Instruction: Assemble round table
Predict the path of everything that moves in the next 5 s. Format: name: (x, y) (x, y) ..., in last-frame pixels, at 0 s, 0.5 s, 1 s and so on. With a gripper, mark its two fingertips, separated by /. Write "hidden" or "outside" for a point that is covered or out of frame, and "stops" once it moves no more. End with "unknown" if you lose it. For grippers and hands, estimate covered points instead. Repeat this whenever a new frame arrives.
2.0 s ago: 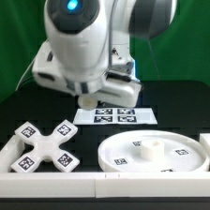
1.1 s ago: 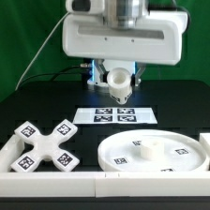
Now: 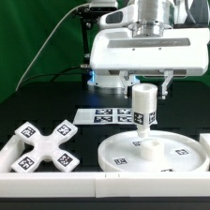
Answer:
white cylindrical table leg: (144, 110) (152, 113) (152, 111) (155, 120) (155, 122) (157, 124) (155, 123) (154, 123) (152, 123) (152, 124) (154, 124)
gripper: (133, 97)/(157, 97) (142, 100)/(165, 101) (141, 98)/(165, 99) (144, 108)/(168, 109) (146, 111)/(169, 112) (139, 111)/(174, 113) (132, 109)/(170, 109) (129, 114)/(166, 115) (136, 115)/(165, 116) (140, 115)/(160, 118) (148, 114)/(153, 120)

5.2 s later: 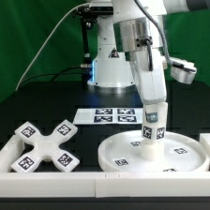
gripper: (150, 114)/(153, 120) (145, 115)/(169, 120) (137, 117)/(172, 118) (132, 118)/(168, 115) (138, 117)/(160, 115) (141, 117)/(164, 118) (146, 116)/(158, 122) (144, 115)/(170, 121) (143, 116)/(178, 118) (141, 116)/(176, 112) (138, 118)/(170, 113)

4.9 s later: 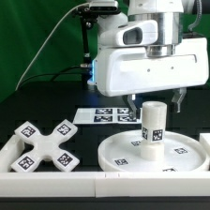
gripper: (138, 118)/(169, 112) (143, 116)/(165, 114) (142, 115)/(164, 116) (146, 114)/(159, 118) (153, 114)/(151, 119) (148, 113)/(162, 119) (144, 113)/(171, 117) (138, 119)/(175, 117) (140, 121)/(169, 115) (144, 119)/(164, 116) (142, 118)/(164, 120)

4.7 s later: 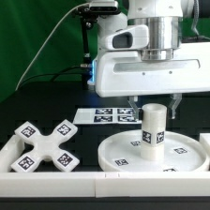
gripper: (143, 119)/(165, 118) (141, 118)/(162, 120) (145, 116)/(159, 121) (157, 116)/(156, 120) (146, 115)/(164, 120) (137, 119)/(170, 121) (138, 116)/(175, 115) (136, 119)/(170, 115) (136, 119)/(165, 116) (141, 118)/(164, 118) (145, 116)/(162, 120)

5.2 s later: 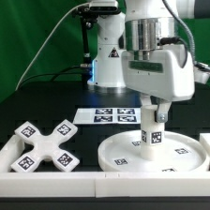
gripper: (149, 116)/(160, 120) (155, 115)/(158, 120) (145, 114)/(168, 119) (142, 118)/(177, 120) (139, 120)/(174, 118) (135, 120)/(165, 116) (139, 118)/(161, 117) (141, 117)/(164, 119) (142, 117)/(162, 119) (147, 116)/(156, 120) (152, 116)/(152, 120)

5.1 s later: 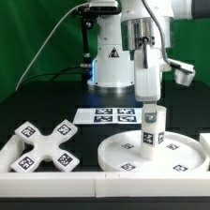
gripper: (152, 116)/(151, 121) (153, 114)/(151, 121) (154, 96)/(158, 102) (149, 96)/(156, 102) (118, 91)/(135, 95) (93, 96)/(116, 98) (85, 98)/(112, 100) (71, 107)/(99, 111) (57, 111)/(89, 114) (38, 118)/(78, 115) (19, 125)/(59, 122)

